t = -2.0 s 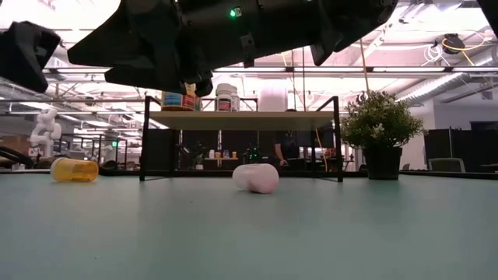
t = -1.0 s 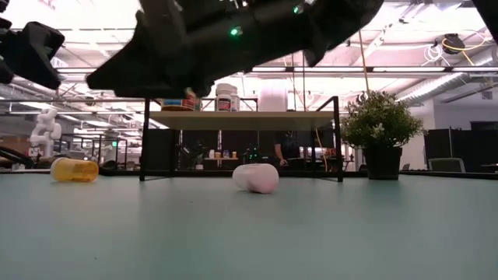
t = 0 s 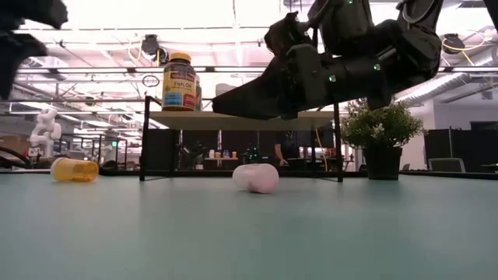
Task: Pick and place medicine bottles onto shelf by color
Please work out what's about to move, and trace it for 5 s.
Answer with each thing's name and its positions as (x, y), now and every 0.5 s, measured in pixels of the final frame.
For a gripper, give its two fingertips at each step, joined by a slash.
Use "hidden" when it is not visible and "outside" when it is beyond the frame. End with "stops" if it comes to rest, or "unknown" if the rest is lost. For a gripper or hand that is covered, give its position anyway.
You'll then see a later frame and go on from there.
white melatonin bottle with blue label: hidden hidden hidden hidden hidden (248, 86) (254, 72) (261, 58) (267, 44) (285, 36) (302, 26)
robot's left gripper: (3, 101)/outside outside outside (35, 80)/(19, 67) (202, 38)/(199, 30) (243, 81)/(245, 80) (251, 73)/(251, 71) (250, 55)/(248, 49) (258, 41)/(258, 33) (269, 29)/(275, 16) (291, 45)/(298, 39)
robot's right gripper: (212, 103)/(212, 108) (216, 103)/(211, 107) (214, 88)/(209, 98) (241, 110)/(229, 128) (280, 141)/(276, 142) (322, 137)/(319, 142) (319, 124)/(315, 130) (284, 55)/(287, 61) (265, 60)/(266, 68) (280, 42)/(280, 51) (295, 43)/(291, 53)

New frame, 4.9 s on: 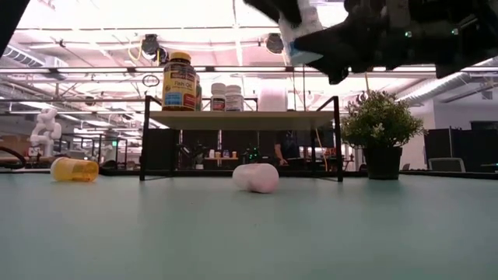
white melatonin bottle with blue label: (300, 30) (307, 13) (293, 14) (289, 13) (289, 16) (280, 59) (278, 68) (278, 67) (275, 66) (270, 57) (264, 54)
robot's left gripper: (291, 30)/(298, 23) (260, 32)/(266, 16) (263, 12)/outside (276, 24)/(282, 3) (279, 19)/(282, 8) (269, 71)/(273, 66) (269, 74)/(273, 69) (269, 72)/(273, 67) (268, 74)/(275, 61) (241, 105)/(252, 88) (214, 134)/(221, 122)
robot's right gripper: (293, 43)/(289, 54) (298, 30)/(292, 42) (282, 28)/(276, 39) (279, 24)/(273, 35) (279, 27)/(273, 40) (295, 30)/(288, 49) (281, 35)/(276, 51) (281, 41)/(275, 53) (280, 40)/(275, 51) (267, 37)/(266, 44) (262, 31)/(265, 35)

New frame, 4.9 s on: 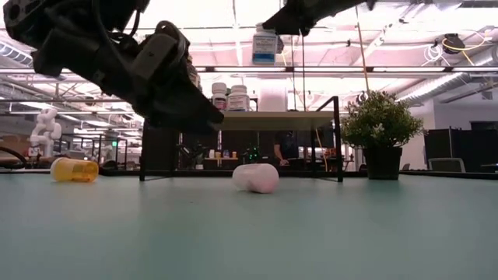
white melatonin bottle with blue label: (265, 44) (263, 92) (262, 103) stops
robot's left gripper: (215, 132)/(223, 119) (212, 134)/(217, 122) (213, 132)/(220, 120) (213, 132)/(220, 119) (212, 134)/(219, 122) (212, 134)/(218, 121) (206, 142)/(213, 132) (205, 142)/(214, 132) (212, 130)/(222, 119) stops
robot's right gripper: (264, 25)/(266, 31) (258, 81)/(261, 84) (259, 91)/(261, 94) (259, 91)/(261, 94) (260, 91)/(262, 93) (260, 89)/(262, 93) (261, 56)/(263, 61) (272, 79)/(272, 79) (262, 96)/(262, 96) (249, 103)/(249, 103) (236, 102)/(236, 102)

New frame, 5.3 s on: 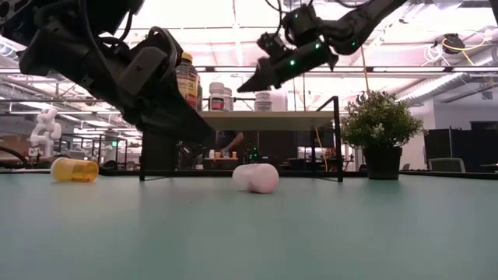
translucent white pill bottle: (256, 178) (256, 178) (256, 178) (256, 178) (256, 178) (256, 178) (255, 169) (249, 123) (242, 77) (238, 37) (240, 36)
robot's left gripper: (204, 140)/(211, 133) (206, 139)/(215, 130) (204, 142)/(213, 134) (202, 144)/(212, 137) (188, 107)/(191, 96) (188, 119)/(190, 112) (189, 122)/(192, 114) (188, 121)/(194, 111) (192, 111)/(194, 98) (229, 63)/(235, 50) (252, 35)/(254, 25)
robot's right gripper: (238, 90)/(238, 90) (209, 78)/(209, 78) (213, 93)/(213, 93) (217, 93)/(217, 93) (234, 46)/(233, 50) (260, 65)/(255, 87) (243, 159)/(253, 167) (263, 178)/(266, 178) (241, 90)/(241, 98) (249, 47)/(245, 58) (249, 44)/(245, 56)

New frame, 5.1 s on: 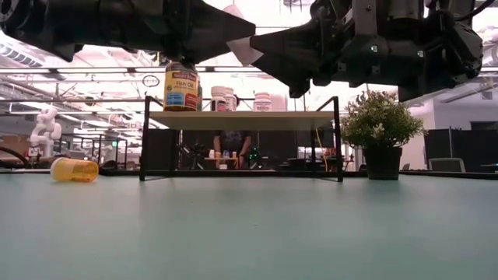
translucent white pill bottle: (240, 36) (216, 121) (207, 134) (198, 147) (196, 147) (213, 125) (247, 90) (262, 92) (262, 103) stops
robot's left gripper: (252, 37)/(253, 29) (230, 120)/(228, 121) (219, 144)/(215, 145) (215, 148)/(209, 149) (215, 147)/(209, 147) (209, 157)/(207, 150) (205, 163)/(203, 157) (209, 163)/(210, 158) (209, 165)/(211, 160) (206, 168)/(208, 163) (213, 162)/(218, 156)
robot's right gripper: (249, 44)/(245, 56) (262, 82)/(254, 93) (204, 97)/(204, 103) (189, 130)/(191, 131) (191, 135)/(192, 135) (208, 123)/(207, 124) (241, 42)/(245, 43) (262, 83)/(266, 85) (258, 96)/(263, 97) (255, 87)/(264, 90) (238, 67)/(245, 65)

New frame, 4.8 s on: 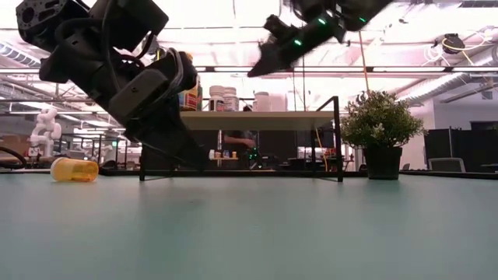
white bottle with pale label: (230, 100) (230, 100) (214, 100) (214, 100) hidden hidden hidden hidden hidden hidden hidden
robot's left gripper: (206, 169)/(208, 164) (210, 165)/(213, 161) (209, 167)/(212, 162) (185, 170)/(189, 166) (86, 119)/(56, 83) outside outside outside outside outside outside
robot's right gripper: (249, 75)/(257, 74) (240, 80)/(244, 77) (237, 97)/(241, 92) (235, 60)/(239, 57) (254, 53)/(255, 57) (290, 38)/(285, 44) (287, 13)/(284, 16) (285, 28)/(281, 33) (285, 28)/(281, 33) (280, 23)/(278, 28) (270, 15)/(270, 20)

